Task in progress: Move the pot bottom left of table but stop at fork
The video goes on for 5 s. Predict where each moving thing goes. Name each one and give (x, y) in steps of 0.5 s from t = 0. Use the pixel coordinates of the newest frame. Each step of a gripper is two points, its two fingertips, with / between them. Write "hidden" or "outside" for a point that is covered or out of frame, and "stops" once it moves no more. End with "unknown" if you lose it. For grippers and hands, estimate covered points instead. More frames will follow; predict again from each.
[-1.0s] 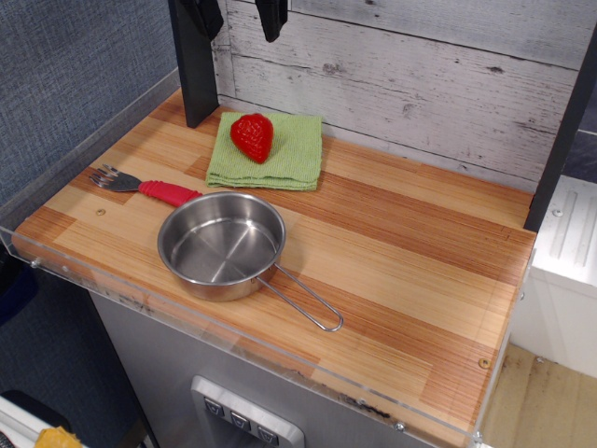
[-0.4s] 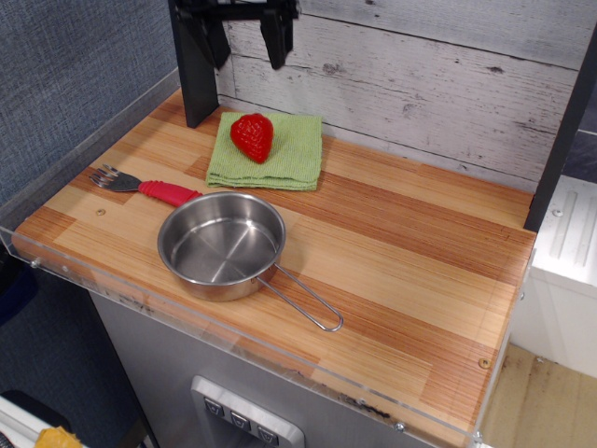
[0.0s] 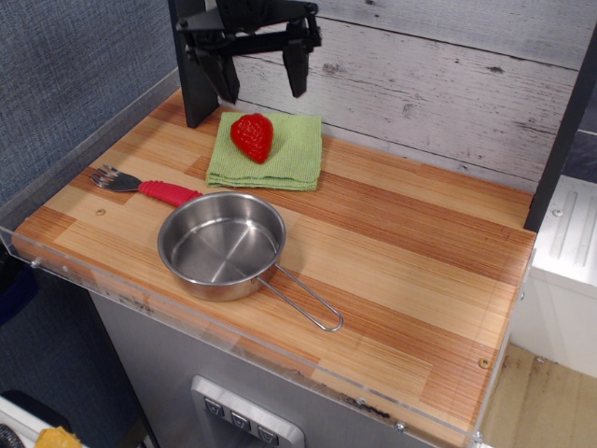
steel pot with wire handle: (226, 248) (226, 248) (226, 248) (226, 248) (226, 248) (226, 248) (225, 248) (205, 236) (217, 216) (292, 147) (352, 149)
black two-finger gripper: (231, 103)/(298, 96) (251, 155)/(324, 144) (248, 193)/(322, 180) (220, 212)/(292, 195) (229, 216)/(295, 197) (249, 228)/(308, 213) (249, 239)/(285, 228) (256, 234)/(273, 230) (267, 208)/(284, 205) (341, 142)/(357, 140) (400, 147)/(418, 147)

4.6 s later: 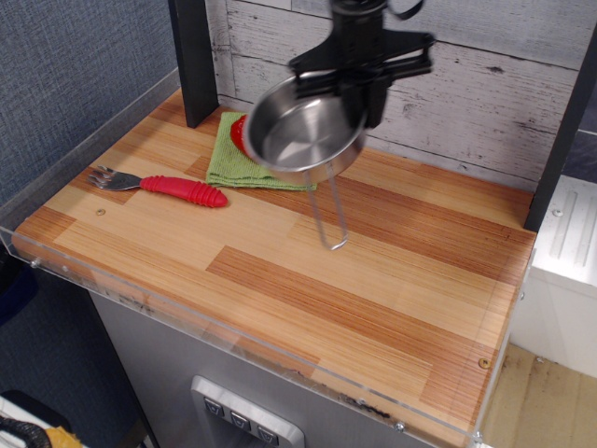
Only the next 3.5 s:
steel pot with wire handle: (307, 133) (363, 153) (401, 179) (411, 207) (409, 216) (404, 214) stops
black two-finger gripper: (355, 129)/(372, 127) (411, 151)/(430, 151) (450, 180)/(470, 182) (460, 213)/(481, 218) (456, 231)/(477, 237) (435, 231)/(483, 236) (423, 225)/(492, 234) (420, 189)/(501, 197)

